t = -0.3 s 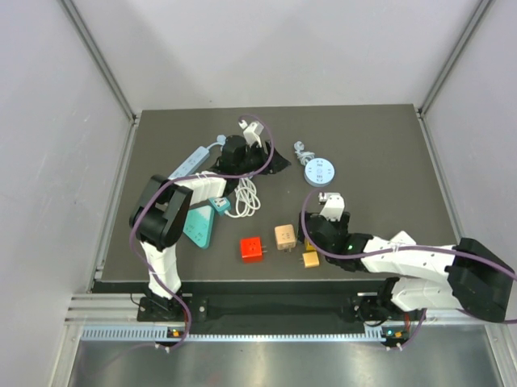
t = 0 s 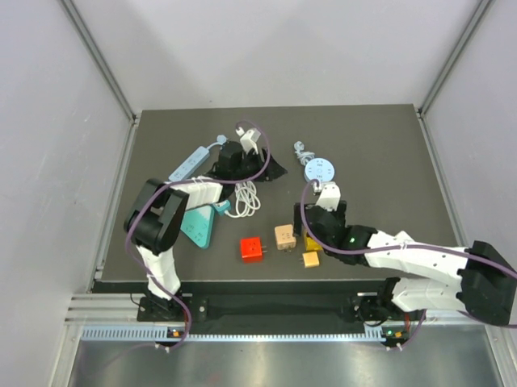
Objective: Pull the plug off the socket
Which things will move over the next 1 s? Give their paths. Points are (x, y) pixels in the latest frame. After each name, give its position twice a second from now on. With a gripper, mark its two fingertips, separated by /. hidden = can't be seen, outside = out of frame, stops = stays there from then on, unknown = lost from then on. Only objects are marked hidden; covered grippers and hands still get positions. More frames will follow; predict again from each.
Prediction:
robot's left gripper: (277, 171)/(287, 170) (245, 211)/(255, 212) (234, 229)/(240, 232)
robot's right gripper: (297, 219)/(326, 217) (295, 225)/(322, 222) (315, 229)/(330, 231)

